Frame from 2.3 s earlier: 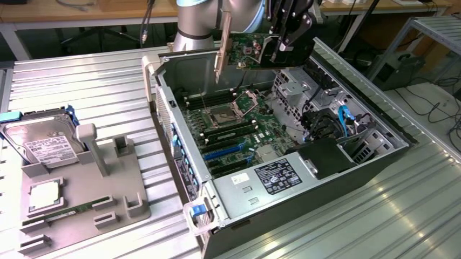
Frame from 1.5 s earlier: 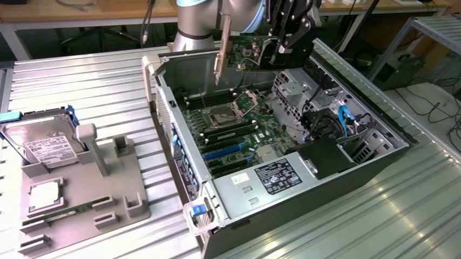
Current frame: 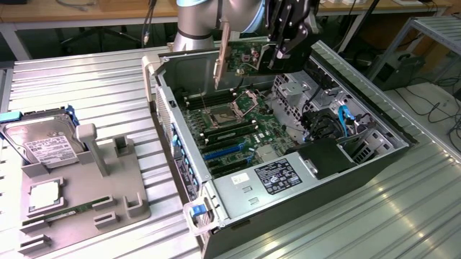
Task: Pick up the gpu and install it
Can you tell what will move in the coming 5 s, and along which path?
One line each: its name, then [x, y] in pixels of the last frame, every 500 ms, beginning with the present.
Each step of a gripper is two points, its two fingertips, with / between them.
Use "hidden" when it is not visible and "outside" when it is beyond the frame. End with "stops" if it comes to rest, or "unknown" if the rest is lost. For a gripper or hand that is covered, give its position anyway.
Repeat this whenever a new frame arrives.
graphics card with black fan: [266, 57] [265, 58] [265, 59] [265, 59] [264, 60] [264, 61] [263, 62] [263, 63] [262, 63] [248, 77] [239, 89]
gripper: [270, 61]/[274, 67] [270, 62]/[274, 68] [270, 62]/[274, 69] [269, 63]/[274, 70] [268, 65]/[273, 71] [268, 65]/[272, 72] [267, 66]/[272, 72] [267, 66]/[272, 72] [266, 70]/[270, 76] [253, 77]/[258, 84] [243, 95]/[247, 102]

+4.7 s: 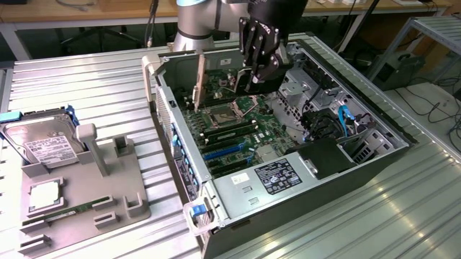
graphics card with black fan: [242, 82] [238, 93] [235, 100] [235, 102] [235, 103] [235, 105] [235, 109] [236, 111] [236, 113] [236, 116] [235, 118]
gripper: [246, 87]/[250, 93] [241, 100]/[245, 107] [242, 102]/[245, 108] [241, 103]/[245, 109] [241, 104]/[245, 111] [240, 107]/[244, 114] [240, 110]/[244, 116] [241, 112]/[244, 118] [241, 113]/[245, 120] [240, 116]/[244, 122] [239, 118]/[243, 124]

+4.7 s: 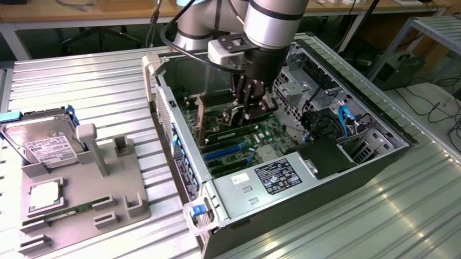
graphics card with black fan: [236, 117] [234, 119] [233, 121] [232, 123] [231, 126] [231, 128] [230, 130] [229, 133] [228, 135] [227, 138] [226, 140]
gripper: [240, 116]/[244, 123] [239, 119]/[243, 125] [238, 121]/[242, 127] [238, 124]/[242, 130] [237, 127]/[240, 134] [236, 130]/[240, 136] [236, 132]/[239, 138] [235, 133]/[238, 139] [234, 135]/[237, 142] [232, 138]/[235, 145] [231, 141]/[234, 147]

